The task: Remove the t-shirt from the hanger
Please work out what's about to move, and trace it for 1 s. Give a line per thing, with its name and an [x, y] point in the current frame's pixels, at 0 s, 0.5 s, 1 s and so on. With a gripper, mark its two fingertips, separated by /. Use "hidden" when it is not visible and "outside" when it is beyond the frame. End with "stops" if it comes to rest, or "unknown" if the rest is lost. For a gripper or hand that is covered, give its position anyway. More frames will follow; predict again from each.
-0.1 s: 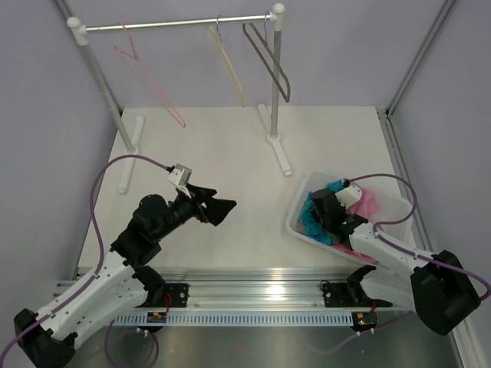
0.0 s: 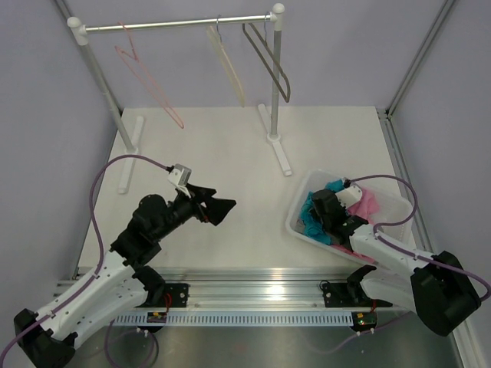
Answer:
robot's left gripper: [217, 191]/[235, 201] [214, 186]/[235, 196] [195, 161]/[221, 172]
robot's right gripper: [317, 206]/[317, 206] [308, 181]/[326, 193] [309, 147]/[338, 155]

